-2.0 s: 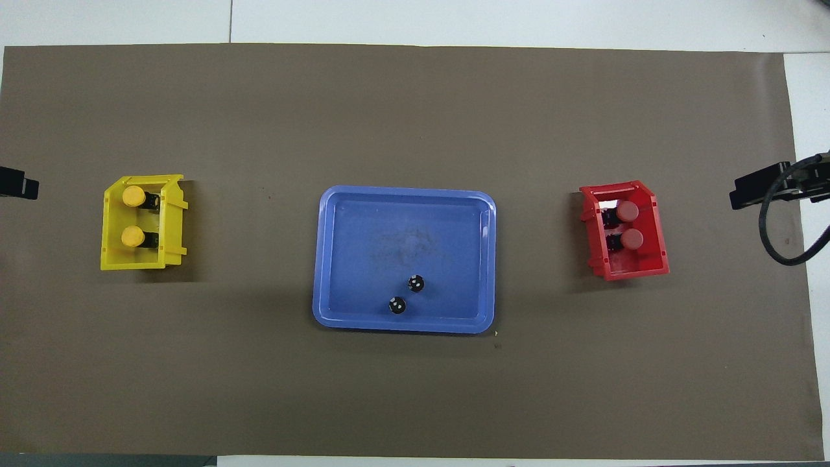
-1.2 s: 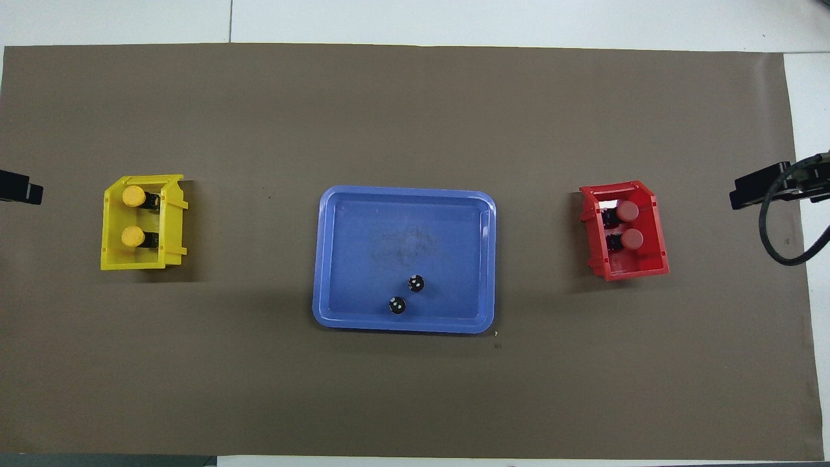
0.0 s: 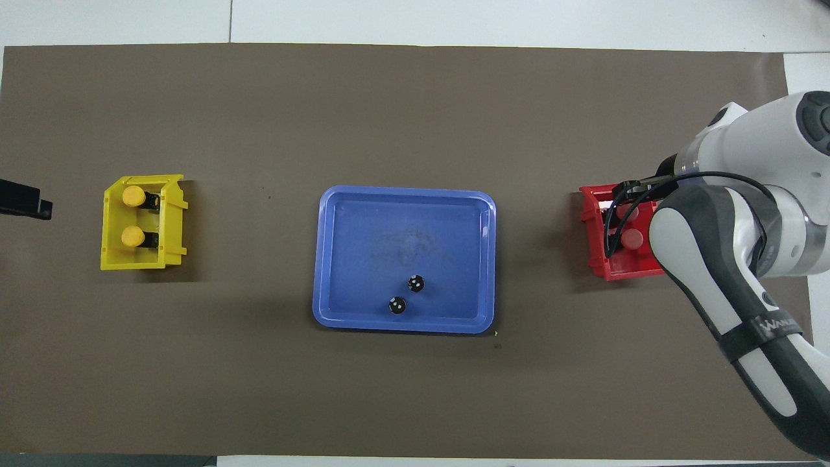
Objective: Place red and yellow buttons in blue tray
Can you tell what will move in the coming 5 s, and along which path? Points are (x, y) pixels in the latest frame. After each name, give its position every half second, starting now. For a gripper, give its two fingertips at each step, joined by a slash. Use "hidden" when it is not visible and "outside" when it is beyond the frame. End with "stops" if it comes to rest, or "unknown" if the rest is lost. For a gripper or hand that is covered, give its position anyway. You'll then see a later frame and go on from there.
red button: (622, 213) (622, 213) (622, 213) (627, 208) (578, 187) hidden hidden hidden (421, 228) stops
yellow button: (140, 197) (140, 197) (140, 197) (140, 197) (140, 197) (140, 197) (140, 197) (140, 197) (128, 189) (101, 170) (258, 198)
robot's left gripper: (41, 210)/outside (45, 215)/outside (48, 214)/outside (38, 205)/outside (57, 189)/(1, 192) (117, 174)/(81, 177) (138, 181)/(105, 182) (146, 190)/(114, 192) (143, 189)/(122, 190) (95, 156)/(70, 159) (281, 184)/(257, 188)
robot's right gripper: (653, 195)/(619, 199) (646, 212)/(614, 215) (642, 211)/(614, 214) (639, 211)/(619, 214) (625, 173)/(601, 177) (468, 199)/(445, 198) (431, 225)/(410, 223) (444, 224)/(405, 221) (583, 182)/(536, 181) (667, 205)/(623, 210) (654, 220)/(617, 225)

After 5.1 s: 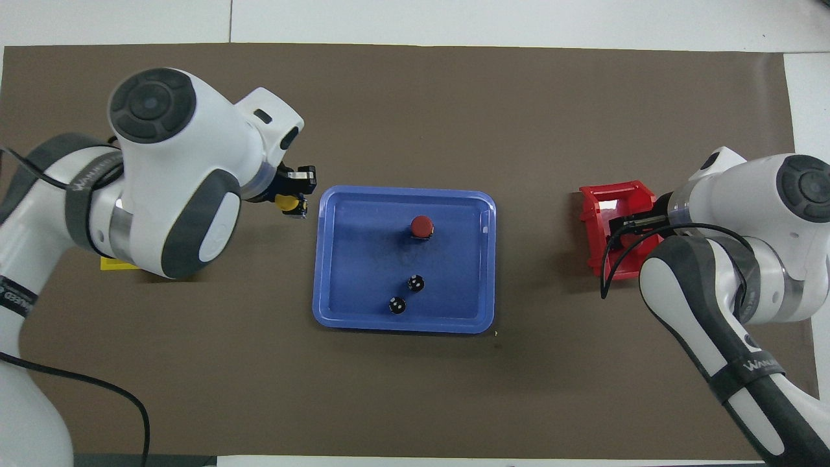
red button: (626, 240) (626, 240) (626, 240) hidden (529, 193) hidden hidden hidden (472, 226) stops
yellow button: (290, 204) (360, 226) (375, 232) stops
robot's left gripper: (304, 195)/(281, 197) (368, 215)/(346, 215) (383, 221)/(363, 221) (342, 211)/(296, 211) (173, 188)/(125, 189) (147, 218)/(108, 215) (143, 226)/(107, 225) (144, 227)/(107, 229) (149, 230)/(113, 231) (147, 228)/(116, 229) (140, 228)/(119, 229)
robot's right gripper: (652, 223)/(616, 228) (645, 233)/(614, 237) (636, 238)/(618, 241) (656, 209)/(636, 212) (532, 193)/(511, 193) (486, 209)/(467, 209) (479, 225)/(461, 225) (495, 218)/(459, 218) (631, 189)/(573, 182) (756, 199)/(684, 189) (787, 200)/(716, 192)

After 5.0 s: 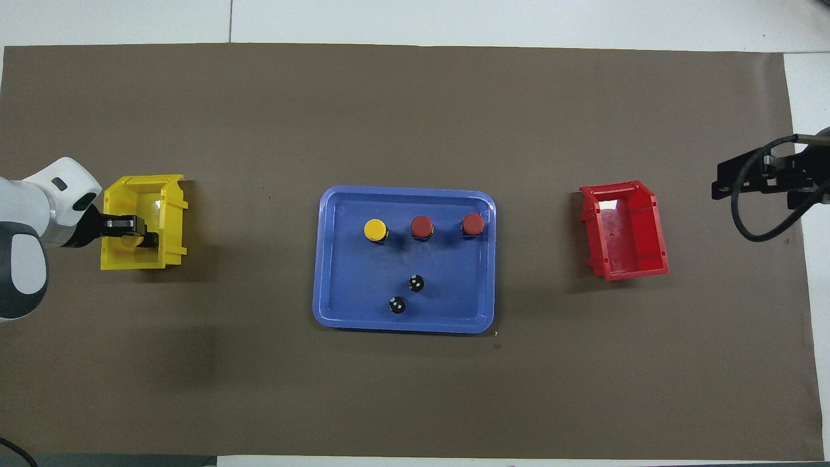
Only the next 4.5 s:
yellow button: (139, 237) (198, 222) (257, 206) (304, 203) (321, 216) (326, 226) (336, 234) stops
robot's left gripper: (140, 228)/(119, 229) (106, 209)/(83, 210) (227, 181)/(202, 182) (316, 182)/(294, 184) (327, 209)/(306, 208) (333, 214)/(312, 214) (344, 224)/(323, 222) (344, 228)/(320, 227) (347, 214)/(296, 214) (203, 173)/(143, 174)

